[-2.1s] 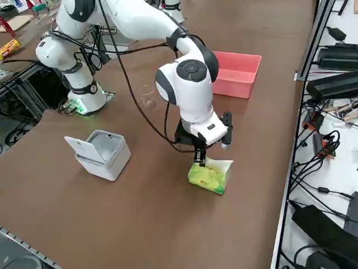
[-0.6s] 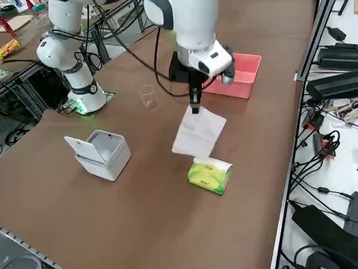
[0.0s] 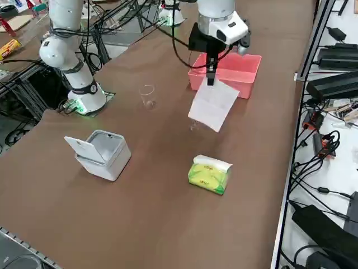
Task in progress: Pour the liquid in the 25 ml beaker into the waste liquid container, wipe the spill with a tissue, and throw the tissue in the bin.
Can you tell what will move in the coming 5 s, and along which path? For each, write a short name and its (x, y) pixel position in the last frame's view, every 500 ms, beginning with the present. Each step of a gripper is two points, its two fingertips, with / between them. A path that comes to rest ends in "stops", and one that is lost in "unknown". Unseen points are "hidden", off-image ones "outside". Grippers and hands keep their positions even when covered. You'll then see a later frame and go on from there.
white tissue sheet: (213, 104) (221, 95) (228, 87) (230, 84) (228, 87) (227, 89) (227, 91) (226, 92) stops
gripper: (210, 82)/(210, 82) (225, 68)/(225, 68) (229, 67)/(229, 67) (227, 73)/(227, 73) (224, 78)/(224, 77) (223, 78)/(223, 78) (224, 79)/(224, 79) (223, 80)/(223, 80) (223, 84)/(223, 83) (225, 82)/(225, 82) (226, 81)/(226, 80)

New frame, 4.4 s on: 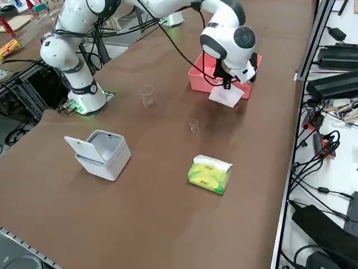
gripper: (224, 84)/(225, 83) (226, 81)/(226, 80) (226, 81)/(226, 80) (226, 81)/(226, 80) (226, 81)/(226, 80) (228, 77)/(228, 76) (228, 79)/(228, 78) (223, 84)/(223, 84) (221, 86)/(221, 85) (220, 87)/(220, 86) (220, 89)/(220, 88)

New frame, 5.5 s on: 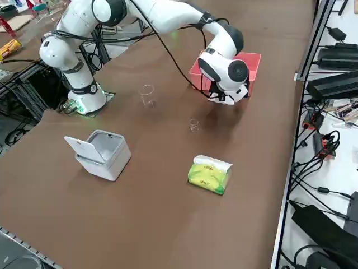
gripper: (219, 91)/(219, 90) (219, 92)/(219, 91) (219, 93)/(219, 92) (219, 94)/(219, 93) (219, 95)/(219, 94) (219, 95)/(219, 95) (219, 95)/(219, 95) (220, 94)/(220, 94) (222, 92)/(222, 92) (226, 90)/(226, 89) (225, 84)/(225, 83)

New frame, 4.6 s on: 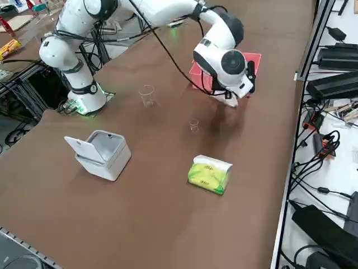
white tissue sheet: (227, 99) (214, 95) (202, 91) (174, 101) (145, 110) (129, 124) (114, 122) (102, 121) (93, 122) (89, 127) (86, 132)
gripper: (227, 88)/(227, 88) (223, 82)/(223, 82) (203, 77)/(203, 76) (172, 84)/(172, 84) (143, 95)/(143, 94) (125, 105)/(125, 104) (110, 103)/(110, 102) (95, 99)/(95, 99) (85, 103)/(85, 103) (81, 109)/(81, 107) (78, 119)/(83, 100)

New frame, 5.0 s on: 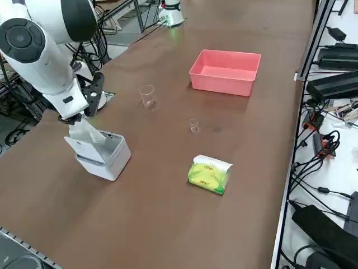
gripper: (78, 119)/(83, 100) (77, 122)/(84, 98) (80, 123)/(87, 98) (106, 116)/(110, 91) (142, 109)/(143, 84) (169, 96)/(170, 74) (186, 78)/(189, 60) (181, 54)/(191, 39) (168, 45)/(181, 32) stops

